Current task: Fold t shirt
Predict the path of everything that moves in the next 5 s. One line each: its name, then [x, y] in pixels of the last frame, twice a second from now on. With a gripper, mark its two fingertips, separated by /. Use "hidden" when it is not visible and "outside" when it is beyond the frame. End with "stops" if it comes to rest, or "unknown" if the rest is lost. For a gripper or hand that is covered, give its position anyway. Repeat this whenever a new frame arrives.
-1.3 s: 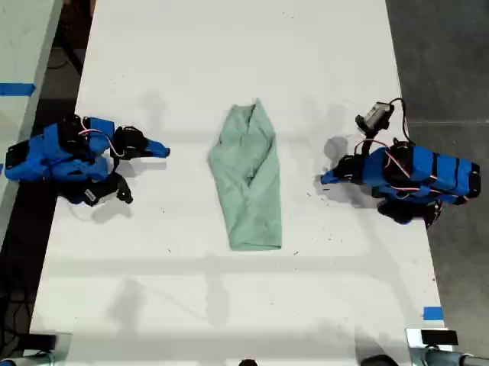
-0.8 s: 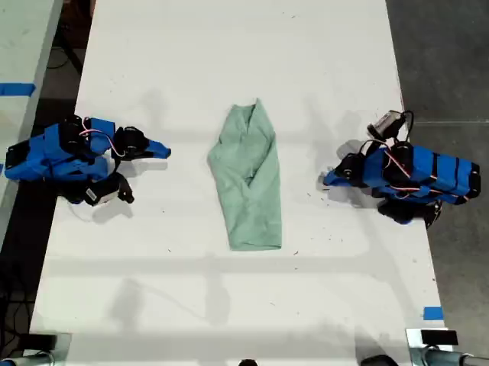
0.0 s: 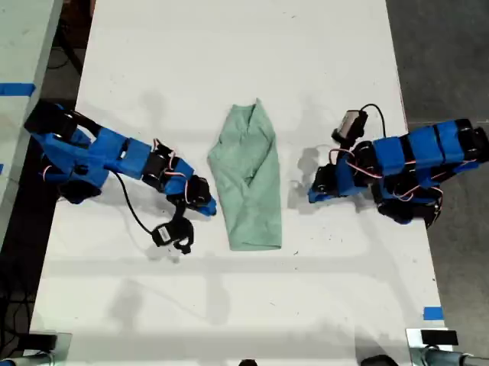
green t-shirt: [248, 178] [248, 178] [248, 178] [250, 194] [255, 188] [258, 166] [257, 159] stops
robot's left gripper: [215, 213]/[216, 213] [228, 238]/[239, 238] [236, 242]/[237, 242] [235, 247]/[235, 247] [238, 232]/[238, 232] [254, 147]/[254, 147] [244, 111]/[255, 105] [204, 93]/[204, 93] [171, 167]/[171, 167] [171, 162]/[171, 162] [171, 161]/[171, 161]
robot's right gripper: [310, 195]/[310, 195] [295, 209]/[304, 211] [282, 222]/[297, 224] [269, 249]/[271, 249] [259, 222]/[261, 223] [276, 151]/[282, 154] [309, 123]/[327, 134] [338, 139]/[340, 140] [332, 190]/[333, 191] [332, 187]/[333, 187] [332, 186]/[333, 187]

